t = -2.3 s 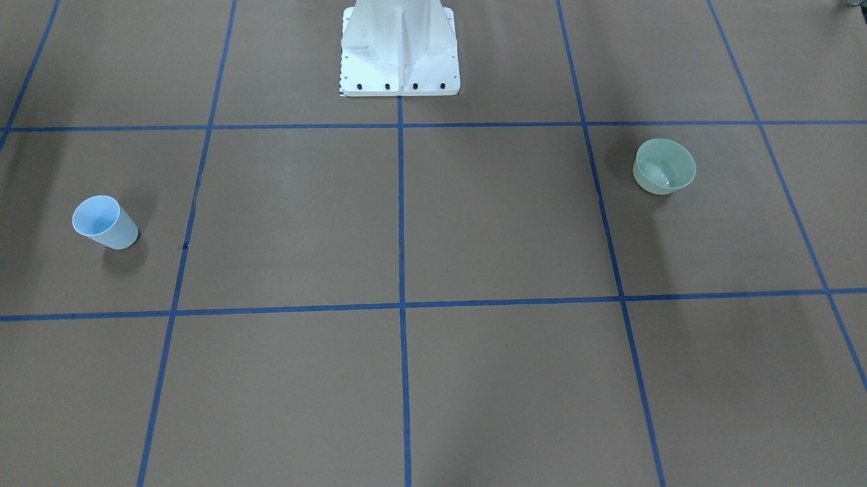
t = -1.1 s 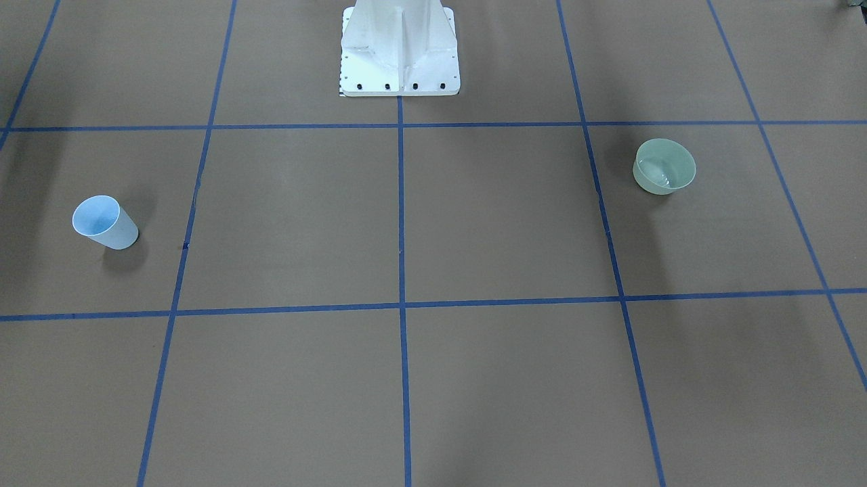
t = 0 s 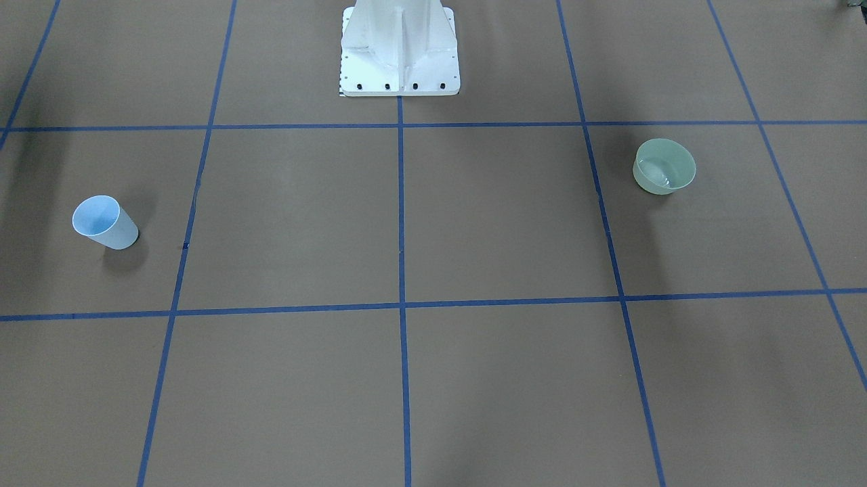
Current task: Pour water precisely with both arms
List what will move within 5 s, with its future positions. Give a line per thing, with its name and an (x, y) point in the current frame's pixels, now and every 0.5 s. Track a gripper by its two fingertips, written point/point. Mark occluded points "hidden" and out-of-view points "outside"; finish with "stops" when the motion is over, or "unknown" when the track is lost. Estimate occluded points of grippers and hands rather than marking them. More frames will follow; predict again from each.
pale green bowl: (664, 166) (664, 166) (664, 166) (664, 166) (664, 166) (664, 166) (658, 167) (652, 168) (598, 182) (519, 204) (446, 224)
robot's left gripper: outside outside (840, 202)/(795, 182) (750, 201)/(709, 188) (730, 179)/(690, 165) (714, 174)/(677, 161) (699, 174)/(681, 168) (685, 174)/(684, 173) (641, 189)/(640, 188) (559, 214)/(558, 213) (458, 234)/(457, 234)

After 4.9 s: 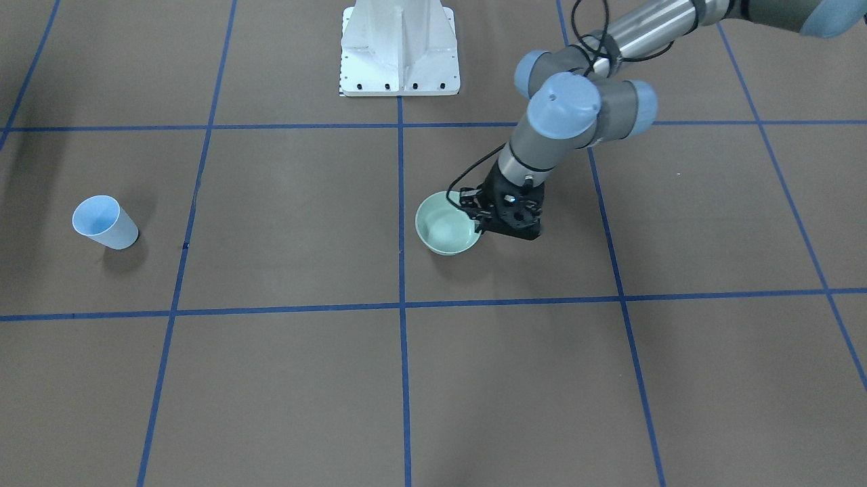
pale green bowl: (448, 223) (430, 227) (411, 232) stops
robot's left gripper: (465, 233)/(464, 233) (439, 236)/(438, 236) (450, 239)/(421, 233) (525, 242)/(475, 228) (715, 242)/(656, 225) outside/(832, 204) outside outside stops
robot's right gripper: outside outside outside outside outside outside (79, 168)/(27, 164) (139, 180)/(90, 169) (141, 196)/(94, 182) (146, 213)/(100, 199) (143, 223)/(98, 209)

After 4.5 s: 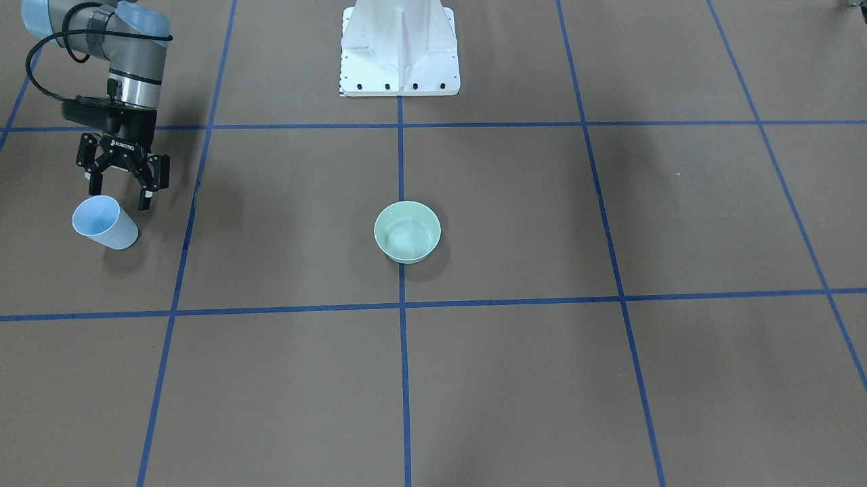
light blue cup: (106, 222) (106, 222) (106, 222) (105, 223) (98, 227) (100, 232) (130, 236) (161, 241) (217, 225) (271, 213) (309, 217)
robot's right gripper: (146, 214)/(101, 200) (143, 224)/(97, 209) (135, 228)/(89, 213) (129, 236)/(84, 220) (124, 245)/(84, 231) (115, 254)/(80, 241) (135, 267)/(97, 255) (187, 262)/(144, 260) (246, 235)/(207, 248) (294, 213)/(266, 236) (323, 213)/(302, 240)

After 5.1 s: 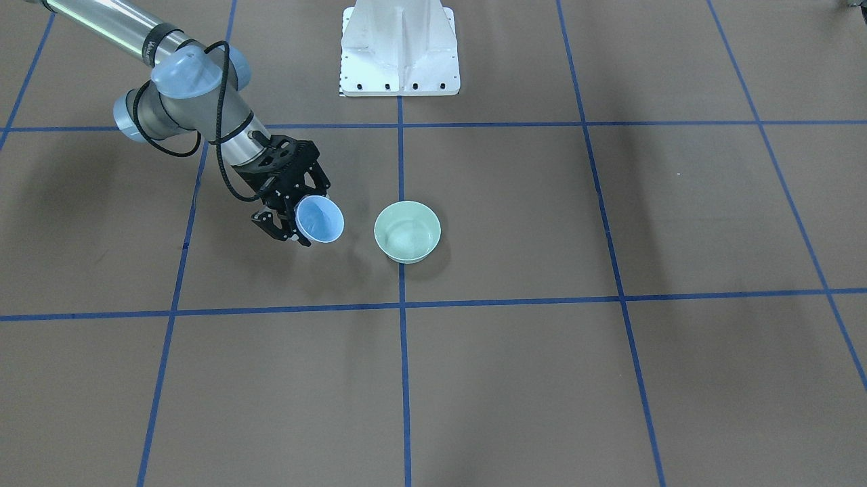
light blue cup: (316, 218) (341, 216) (366, 214) (380, 209) (388, 202) (390, 195) (392, 188) (391, 180) (387, 172) (386, 169) (392, 180)
robot's right gripper: (329, 213)/(308, 240) (351, 215)/(329, 241) (374, 207)/(349, 231) (389, 196)/(362, 218) (391, 186)/(363, 206) (388, 178)/(360, 196) (393, 179)/(366, 195) (389, 170)/(362, 185) (389, 164)/(362, 177) (386, 160)/(360, 172) (394, 163)/(367, 175)

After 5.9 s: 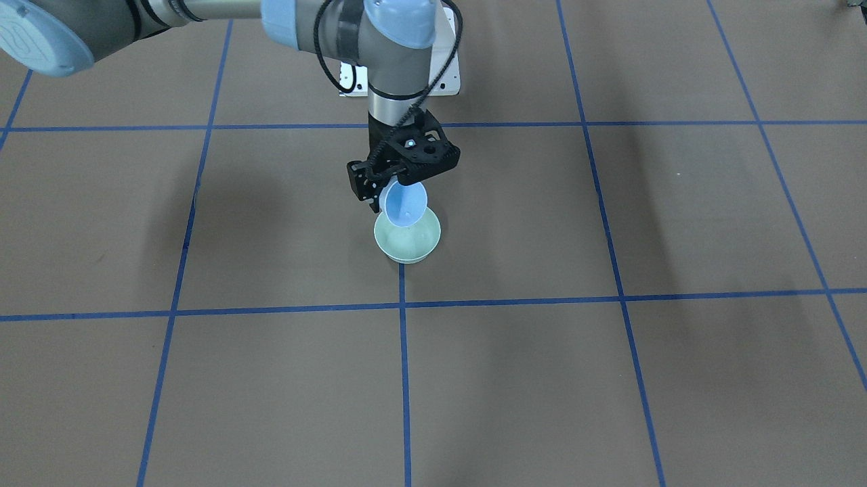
light blue cup: (402, 200) (342, 192) (278, 192) (209, 208) (141, 223) (111, 230) (81, 237) (56, 243) (50, 247) (59, 243) (62, 242)
robot's right gripper: (408, 191)/(374, 206) (369, 187)/(328, 198) (311, 205)/(266, 212) (231, 224)/(186, 224) (171, 244)/(129, 237) (124, 253)/(84, 244) (88, 262)/(49, 253) (83, 262)/(32, 250) (49, 265)/outside (35, 259)/outside (13, 265)/outside

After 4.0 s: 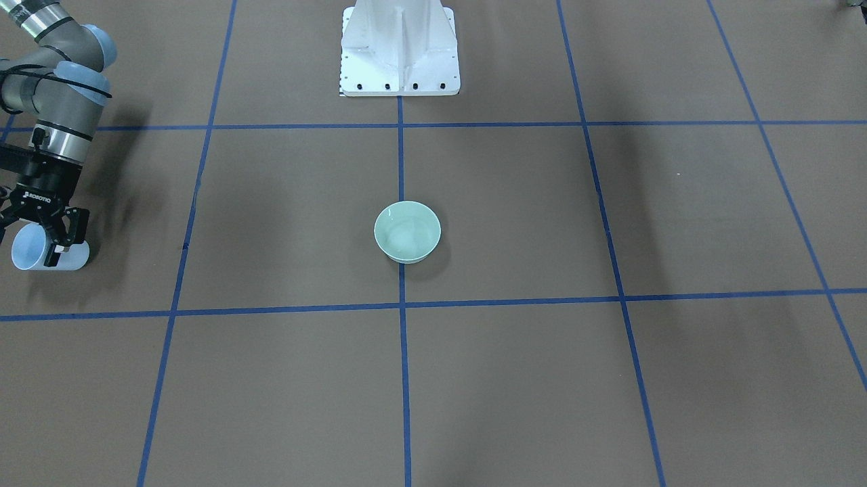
robot's left gripper: outside outside outside outside outside/(853, 205) (784, 237)/(732, 233) (649, 244)/(595, 232) (547, 229)/(498, 226) (487, 224)/(440, 226) (466, 227)/(428, 230) (442, 228)/(432, 228)
robot's right gripper: (53, 265)/outside (36, 260)/outside (17, 264)/outside outside outside outside outside outside stops

